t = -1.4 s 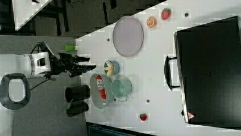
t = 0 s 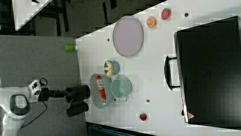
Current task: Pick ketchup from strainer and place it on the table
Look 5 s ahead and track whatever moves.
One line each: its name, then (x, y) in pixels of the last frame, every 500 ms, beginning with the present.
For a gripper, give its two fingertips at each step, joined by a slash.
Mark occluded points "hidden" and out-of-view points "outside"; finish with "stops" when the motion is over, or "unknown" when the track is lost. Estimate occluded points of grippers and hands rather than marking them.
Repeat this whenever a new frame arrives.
red ketchup bottle: (101, 89) (101, 88) (101, 88) (101, 88) (101, 89) (87, 85) (72, 82) (82, 72) (109, 57) (123, 59) (132, 69)
black robot gripper: (68, 93)/(72, 94) (79, 91)/(83, 92) (90, 89)/(93, 90) (100, 88)/(104, 88) (101, 88)/(105, 89) (88, 85)/(92, 86) (75, 82)/(79, 83) (86, 73)/(90, 74) (112, 60)/(117, 61) (125, 63)/(131, 63) (133, 72)/(139, 73)

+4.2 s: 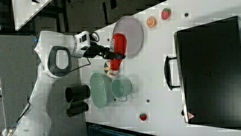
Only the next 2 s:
red ketchup bottle: (117, 52) (126, 62) (135, 72) (140, 76) (144, 78)
black robot gripper: (120, 56)/(125, 57) (128, 65)/(134, 66) (136, 74)/(142, 76) (131, 69)/(139, 72) (122, 58)/(133, 64)

